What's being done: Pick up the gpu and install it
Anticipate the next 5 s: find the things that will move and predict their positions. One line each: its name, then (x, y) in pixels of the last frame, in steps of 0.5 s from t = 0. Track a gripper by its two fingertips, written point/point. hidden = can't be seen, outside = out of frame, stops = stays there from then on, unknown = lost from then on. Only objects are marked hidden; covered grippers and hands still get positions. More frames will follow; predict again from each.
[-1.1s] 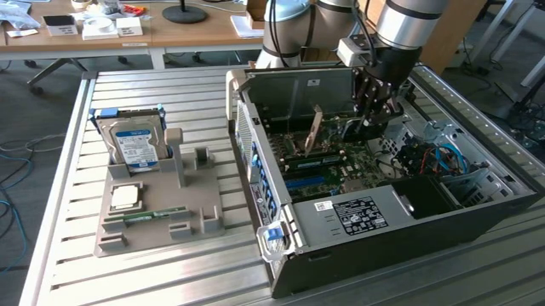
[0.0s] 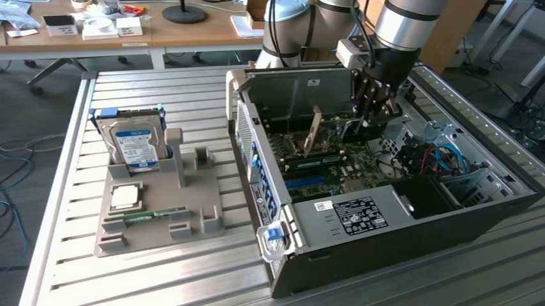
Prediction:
gripper: (356, 125)/(360, 131) (356, 125)/(360, 131) (356, 125)/(360, 131) (354, 126)/(358, 132) (351, 128)/(355, 134) (350, 130)/(354, 136) stops

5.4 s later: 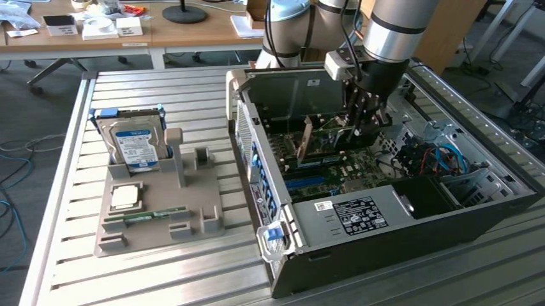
graphics card with metal bracket: (337, 141) (337, 142) (337, 143) (336, 143) (336, 145) (334, 146) (333, 147) (333, 148) (332, 149) (330, 149) (328, 150)
gripper: (349, 133)/(353, 139) (349, 133)/(353, 139) (349, 134)/(353, 140) (348, 135)/(352, 141) (347, 137)/(351, 143) (346, 139)/(349, 145) (345, 140)/(348, 146) (344, 140)/(348, 146) (344, 140)/(347, 147) (341, 141)/(345, 147) (339, 141)/(343, 147)

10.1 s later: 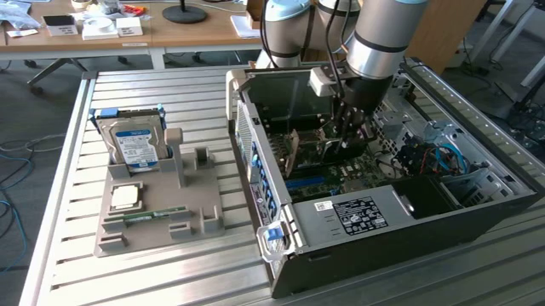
graphics card with metal bracket: (324, 152) (324, 153) (324, 154) (324, 155) (323, 157) (322, 157) (320, 158) (318, 159) (316, 160) (313, 161) (312, 161)
gripper: (337, 144)/(341, 151) (337, 145)/(340, 152) (336, 146)/(340, 152) (337, 148)/(340, 154) (336, 149)/(340, 156) (334, 150)/(337, 156) (331, 151)/(334, 157) (331, 153)/(334, 159) (330, 154)/(333, 161) (326, 155)/(330, 162) (325, 156)/(329, 162)

